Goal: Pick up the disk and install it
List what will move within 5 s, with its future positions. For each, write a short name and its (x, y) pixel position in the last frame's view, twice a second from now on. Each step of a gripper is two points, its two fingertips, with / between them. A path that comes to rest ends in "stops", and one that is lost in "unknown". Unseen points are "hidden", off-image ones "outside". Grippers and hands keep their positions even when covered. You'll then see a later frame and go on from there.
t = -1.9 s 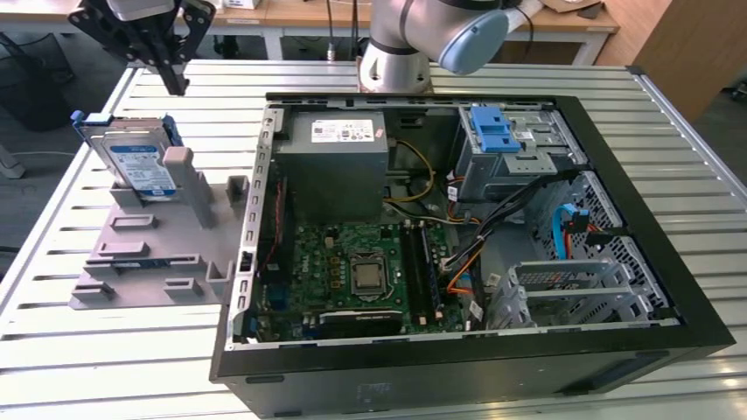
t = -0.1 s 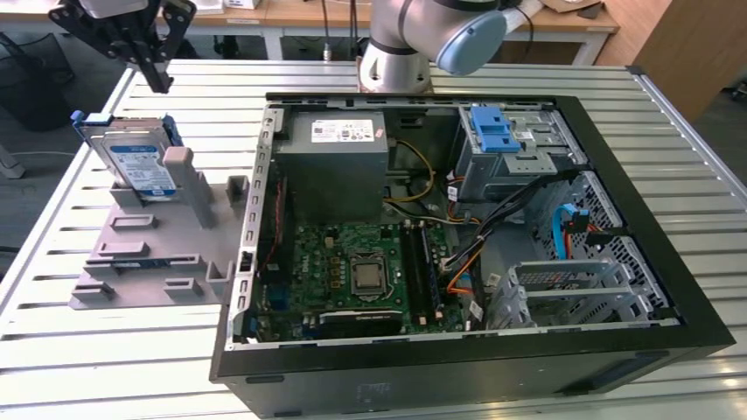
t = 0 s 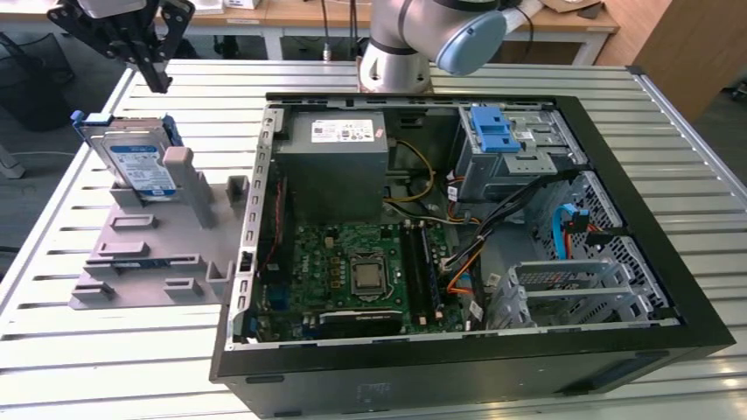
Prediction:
black robot gripper: (155, 91)/(163, 92) (149, 90)/(158, 91) (144, 89)/(152, 90) (140, 89)/(148, 90) (138, 89)/(146, 90) (132, 89)/(141, 90) (126, 89)/(134, 90) (118, 89)/(125, 90) (109, 88)/(116, 89) (100, 87)/(107, 89) (95, 88)/(101, 89)

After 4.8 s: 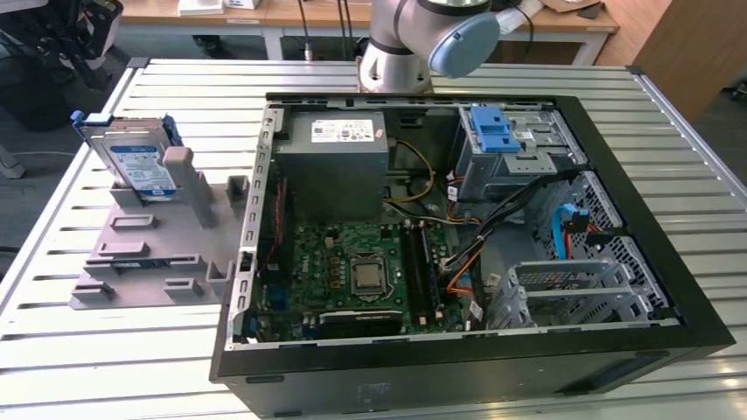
black robot gripper: (96, 87)/(102, 89) (93, 89)/(99, 90) (91, 90)/(97, 91) (87, 91)/(93, 92) (81, 92)/(87, 93) (75, 92)/(81, 93) stops

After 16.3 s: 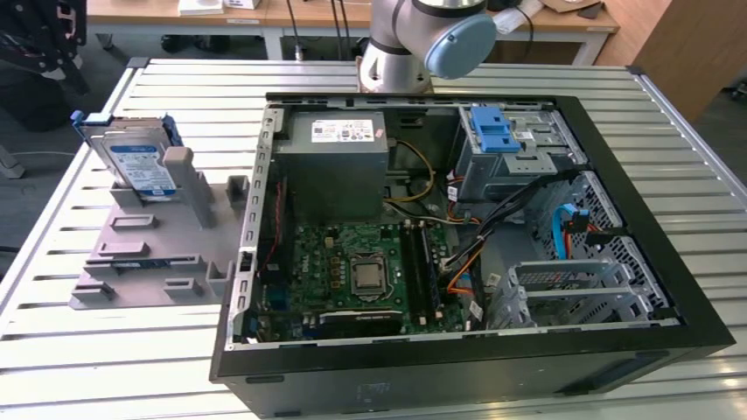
black robot gripper: (81, 93)/(85, 91) (81, 93)/(86, 91) (81, 93)/(86, 91) (81, 93)/(86, 91) (82, 93)/(86, 91) (82, 93)/(86, 91) (82, 93)/(86, 90) (78, 98)/(88, 86) (70, 108)/(92, 81) stops

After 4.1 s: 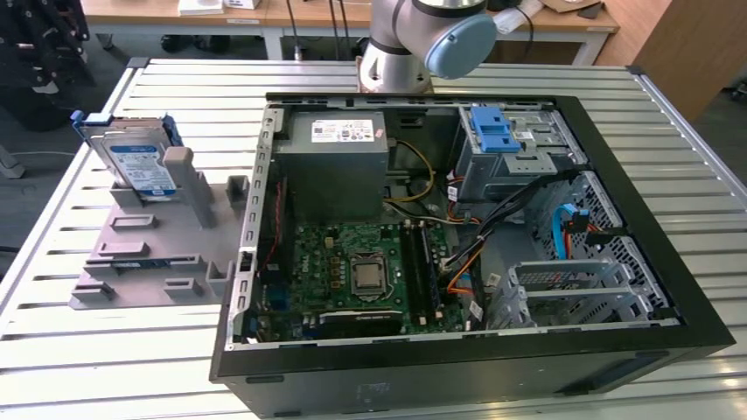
black robot gripper: (69, 110)/(92, 79) (69, 110)/(92, 79) (69, 110)/(93, 81) (71, 113)/(94, 84) (74, 117)/(96, 89) (78, 120)/(98, 95) (82, 123)/(101, 99) (86, 126)/(103, 103) (88, 129)/(105, 106) (90, 130)/(107, 108) (92, 133)/(109, 111)

